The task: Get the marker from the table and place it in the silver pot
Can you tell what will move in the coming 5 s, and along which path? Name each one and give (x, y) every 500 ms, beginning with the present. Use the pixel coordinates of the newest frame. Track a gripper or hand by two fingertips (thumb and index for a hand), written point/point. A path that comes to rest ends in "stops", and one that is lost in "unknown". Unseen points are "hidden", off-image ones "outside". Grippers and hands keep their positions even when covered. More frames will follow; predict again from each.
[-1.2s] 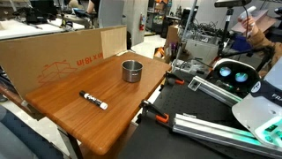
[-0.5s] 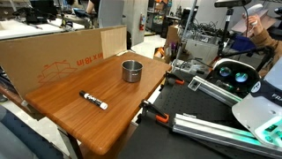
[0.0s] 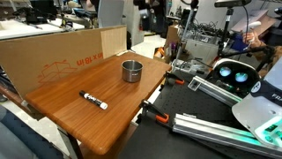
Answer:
black and white marker: (93, 100) (93, 100) (93, 100) (93, 100) (93, 100) (93, 100) (92, 96) (83, 84) (90, 45) (116, 38) (130, 47)
operator's hand: (250, 33)/(245, 34) (245, 43)/(239, 44) (240, 53)/(234, 54) outside outside outside outside (241, 36)/(236, 36) (248, 27)/(243, 28) (253, 32)/(247, 33) (252, 42)/(246, 42)
gripper: (161, 31)/(149, 30) (138, 62)/(120, 68) (119, 75)/(96, 82) (104, 88)/(78, 97) (101, 91)/(77, 102) (97, 94)/(83, 102) (94, 97)/(88, 100) (84, 81)/(77, 85) (88, 39)/(80, 39) (116, 34)/(110, 34) (129, 41)/(125, 41)

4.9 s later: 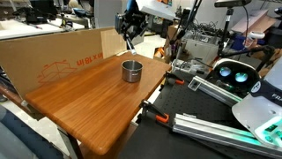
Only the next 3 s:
black and white marker: (131, 46) (130, 49) (130, 55) (127, 64) (129, 66) stops
operator's hand: (252, 40)/(246, 40) (251, 46)/(245, 46) (251, 49)/(245, 51) (251, 50)/(245, 51) (252, 49)/(246, 49) (253, 41)/(247, 42) (256, 26)/(249, 28)
gripper: (128, 41)/(124, 41) (127, 45)/(123, 45) (128, 51)/(123, 52) (125, 61)/(120, 62) (128, 61)/(116, 64) (130, 59)/(114, 62) (133, 57)/(115, 59)

